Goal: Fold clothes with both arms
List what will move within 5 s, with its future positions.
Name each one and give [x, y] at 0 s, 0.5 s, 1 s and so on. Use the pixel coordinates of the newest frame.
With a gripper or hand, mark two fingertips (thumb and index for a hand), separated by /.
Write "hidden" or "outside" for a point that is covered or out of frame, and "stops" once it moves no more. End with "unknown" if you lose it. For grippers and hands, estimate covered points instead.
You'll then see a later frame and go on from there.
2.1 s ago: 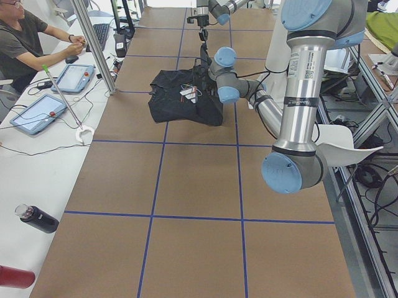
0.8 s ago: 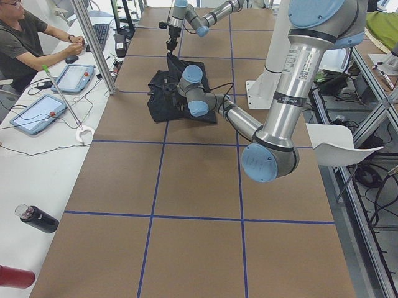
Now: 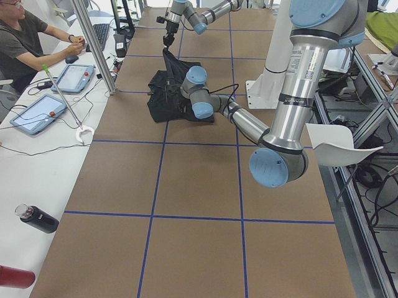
robot's left gripper: [179, 108]/[179, 108] [175, 110]/[175, 110] [170, 110]/[170, 110] [162, 113]/[162, 113] [156, 115]/[156, 115] [152, 117]/[152, 117] [151, 113]/[151, 113] [151, 111]/[151, 110] [154, 114]/[151, 101] [156, 106]/[154, 91] [158, 103]/[155, 88]
robot's right gripper: [166, 52]/[166, 52] [161, 53]/[161, 53] [159, 54]/[159, 54] [158, 56]/[158, 56] [156, 56]/[156, 56] [155, 57]/[155, 57] [154, 57]/[155, 57] [154, 57]/[155, 57] [156, 56]/[160, 55] [169, 53]/[173, 51] [184, 63]/[187, 60]

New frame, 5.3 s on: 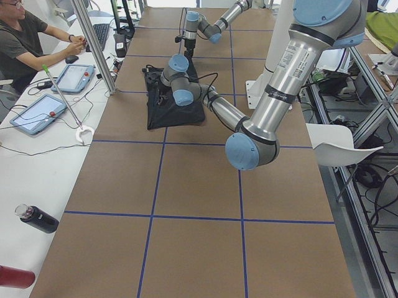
black T-shirt: [174, 96] [175, 96] [179, 93] [192, 85] [203, 86] [206, 86] stops
hand on the left: [80, 43]/[83, 44] [80, 43]/[84, 44] [80, 43]/[84, 45] [80, 43]/[83, 45] [80, 44]/[83, 45] [79, 43]/[83, 44] [78, 42]/[82, 43] [77, 42]/[80, 43] [74, 41]/[77, 41] [71, 39]/[74, 39] [69, 39]/[74, 40]
robot's left gripper: [158, 103]/[155, 88] [158, 103]/[155, 88] [157, 104]/[155, 89] [158, 104]/[155, 89] [160, 103]/[157, 88] [170, 102]/[168, 87] [188, 105]/[186, 91] [193, 115]/[190, 101] [191, 120]/[189, 108] [192, 119]/[190, 108] [194, 116]/[193, 111]
robot's right gripper: [186, 66]/[190, 63] [188, 67]/[189, 66] [194, 59]/[194, 59] [220, 53]/[220, 53] [238, 60]/[238, 60] [232, 61]/[234, 61] [207, 58]/[211, 60] [199, 55]/[203, 57] [198, 55]/[202, 57] stops

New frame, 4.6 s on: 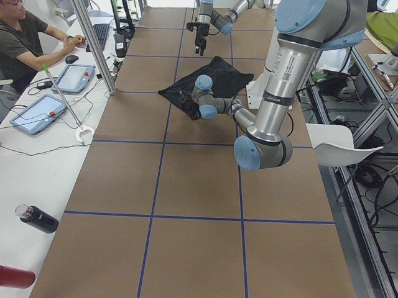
black T-shirt: [206, 86] [206, 86] [205, 87] [199, 90] [191, 92] [184, 95] [182, 96] stops
hand on the left: [70, 39]/[73, 39] [69, 39]/[75, 40] [69, 40]/[77, 41] [74, 40]/[79, 40] [78, 42]/[82, 42] [81, 44]/[85, 45] [81, 44]/[85, 45] [81, 44]/[84, 45] [78, 41]/[82, 42] [75, 40]/[79, 41] [72, 40]/[77, 40]
robot's left gripper: [193, 119]/[191, 109] [194, 114]/[194, 111] [190, 111]/[190, 111] [169, 116]/[169, 115] [151, 109]/[151, 109] [140, 104]/[140, 104] [136, 104]/[136, 104] [135, 106]/[133, 97] [132, 106]/[132, 92] [143, 104]/[143, 89] [146, 101]/[147, 86]
robot's right gripper: [197, 54]/[201, 56] [197, 53]/[201, 55] [197, 53]/[201, 55] [196, 53]/[200, 55] [196, 53]/[200, 55] [196, 52]/[200, 54] [195, 52]/[199, 54] [193, 52]/[198, 54] [191, 54]/[194, 55] [193, 63]/[194, 60] [195, 74]/[193, 70]

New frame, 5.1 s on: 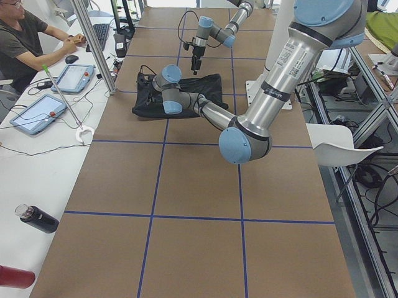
robot's right gripper: [195, 75]/[193, 70] [195, 76]/[194, 74] [200, 78]/[198, 77] [202, 79]/[201, 78] [202, 79]/[202, 79] [203, 80]/[202, 79] [203, 79]/[203, 79] [204, 78]/[204, 78] [207, 73]/[207, 73] [207, 73]/[205, 70] [203, 72]/[200, 67]

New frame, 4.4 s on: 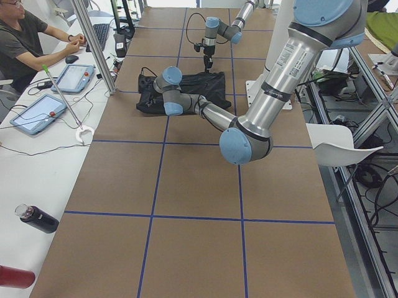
robot's right gripper: [207, 73]/[206, 72] [204, 71]/[201, 67] [196, 76]/[193, 69] [184, 82]/[182, 75] [180, 85]/[178, 78] [182, 85]/[180, 77] [186, 82]/[183, 74] stops

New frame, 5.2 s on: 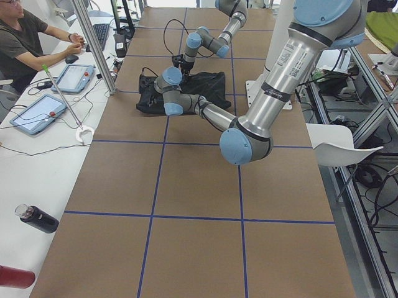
robot's right gripper: [186, 83]/[182, 75] [186, 80]/[183, 74] [185, 80]/[183, 75] [184, 78]/[184, 77] [184, 77]/[184, 77] [185, 73]/[185, 73] [186, 73]/[185, 72] [187, 75]/[184, 68] [195, 74]/[191, 66] [201, 77]/[196, 69] [203, 76]/[198, 68]

